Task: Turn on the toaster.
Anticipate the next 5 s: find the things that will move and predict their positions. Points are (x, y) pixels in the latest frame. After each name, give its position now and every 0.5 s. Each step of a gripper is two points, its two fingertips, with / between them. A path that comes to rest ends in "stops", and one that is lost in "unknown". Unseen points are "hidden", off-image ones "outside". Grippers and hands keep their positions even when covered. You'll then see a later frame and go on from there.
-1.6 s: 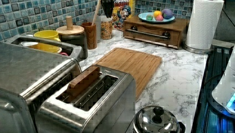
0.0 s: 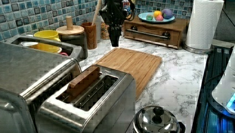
brown wooden toast slice: (84, 83) (84, 83) (84, 83) (84, 86) (84, 88) (83, 91) (82, 94) stops
black robot gripper: (115, 47)/(116, 46) (119, 56)/(121, 55) (116, 58)/(117, 57) (117, 67)/(118, 66) (118, 77)/(120, 76) (118, 82)/(119, 81) (116, 85)/(117, 84) stops

